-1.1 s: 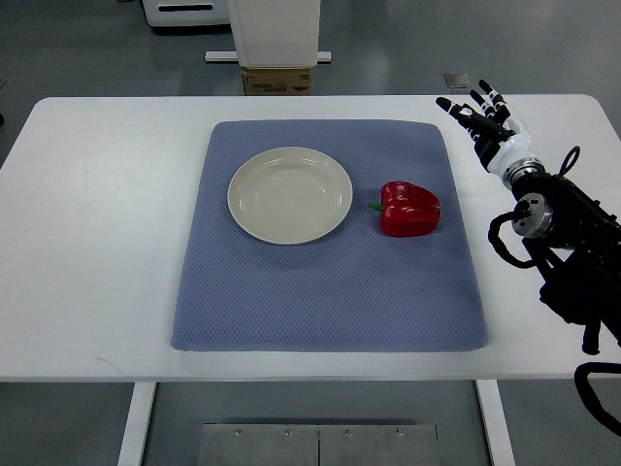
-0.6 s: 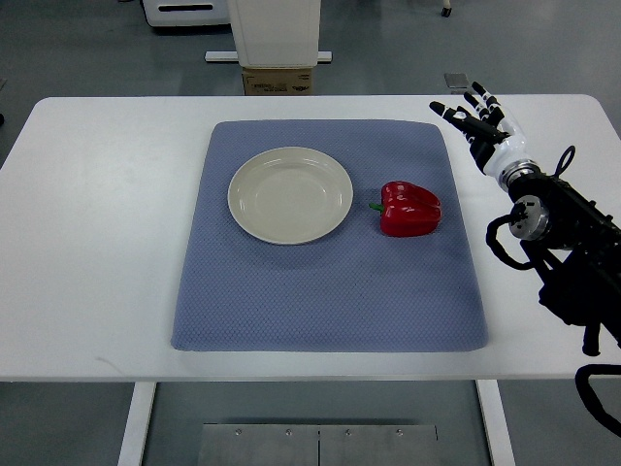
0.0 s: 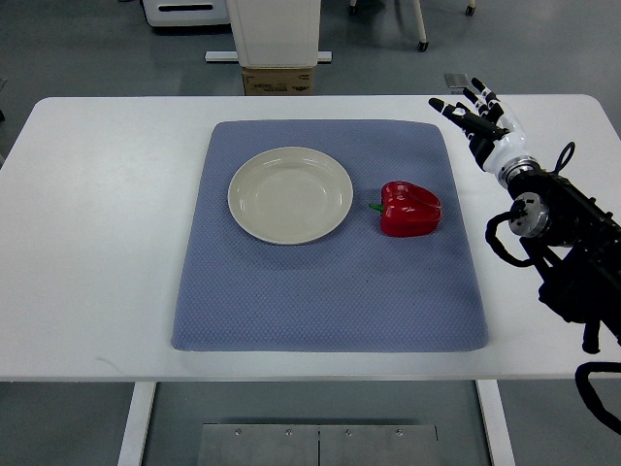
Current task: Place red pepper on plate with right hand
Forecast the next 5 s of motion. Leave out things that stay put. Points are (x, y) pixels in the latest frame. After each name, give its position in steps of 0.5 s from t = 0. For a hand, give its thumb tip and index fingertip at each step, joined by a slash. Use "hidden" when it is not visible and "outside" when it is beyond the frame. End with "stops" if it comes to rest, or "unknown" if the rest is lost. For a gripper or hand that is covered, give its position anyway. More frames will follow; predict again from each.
right robot hand: (431, 101)/(473, 80) (428, 102)/(470, 80) (425, 104)/(468, 80) (419, 106)/(462, 78) (406, 118)/(444, 74) (388, 143)/(413, 74) (379, 187)/(372, 102) (385, 212)/(362, 129) (397, 233)/(366, 156) (406, 235)/(376, 169) (410, 234)/(380, 176)

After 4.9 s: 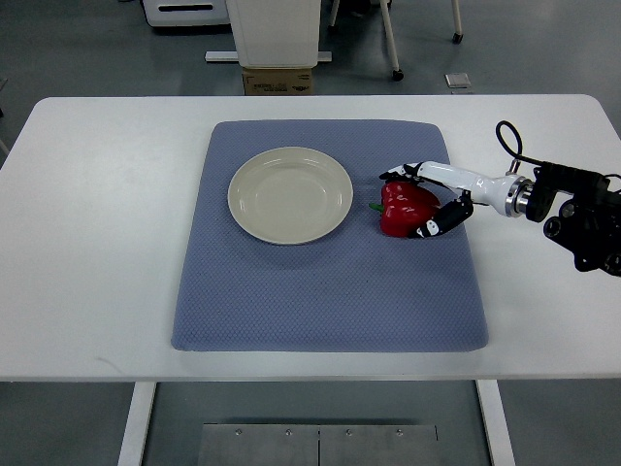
red bell pepper: (409, 209) (408, 202) (407, 196) (375, 192) (328, 188) (286, 185) (291, 186) (300, 191) (307, 198) stops
right robot hand: (410, 235)/(380, 177) (407, 227)/(379, 172) (403, 218)/(378, 167) (370, 213)/(345, 163) (323, 210)/(299, 160) (280, 207)/(258, 156) (283, 205)/(269, 156) (289, 208)/(282, 155) (291, 218)/(288, 145) (281, 175)/(291, 101) (336, 100)/(375, 53)

